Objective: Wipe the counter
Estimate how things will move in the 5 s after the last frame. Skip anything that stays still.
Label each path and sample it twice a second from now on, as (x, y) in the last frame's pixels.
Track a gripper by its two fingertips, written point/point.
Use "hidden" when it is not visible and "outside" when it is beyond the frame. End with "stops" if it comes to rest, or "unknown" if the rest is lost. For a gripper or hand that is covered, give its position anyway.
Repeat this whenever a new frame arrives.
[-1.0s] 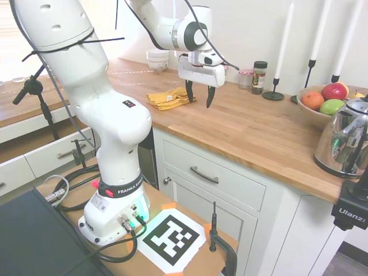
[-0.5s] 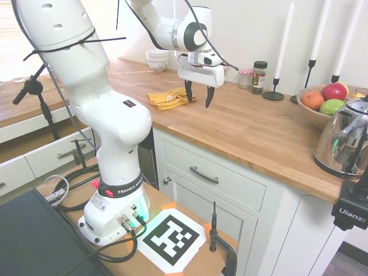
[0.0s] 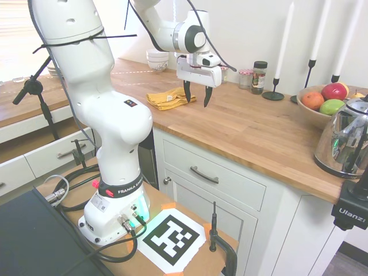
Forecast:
yellow cloth: (171, 98) (171, 98) (171, 98) (171, 98) (171, 98) (170, 98) (167, 97) (165, 96) (166, 96) (175, 98) (198, 103)
gripper: (205, 104)/(191, 100) (194, 95)/(180, 92) (178, 90)/(166, 89) (177, 92)/(165, 91) (179, 96)/(167, 94) (179, 96)/(166, 94) (171, 95)/(162, 93) (168, 95)/(164, 94) (168, 95)/(166, 94) (176, 96)/(175, 96) (202, 102)/(200, 102)

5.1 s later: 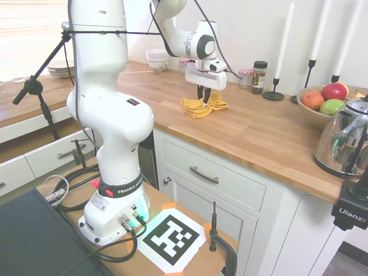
yellow cloth: (204, 105) (221, 109) (239, 117) (254, 125) (255, 126) (240, 119) (226, 112) (205, 107) (190, 103) (175, 100) (168, 98)
gripper: (206, 103)/(205, 103) (222, 108)/(221, 108) (239, 115)/(238, 114) (256, 124)/(255, 123) (260, 125)/(258, 124) (246, 117)/(244, 116) (224, 109)/(223, 109) (206, 104)/(204, 103) (188, 100)/(187, 100) (174, 97)/(173, 96) (168, 96)/(167, 96)

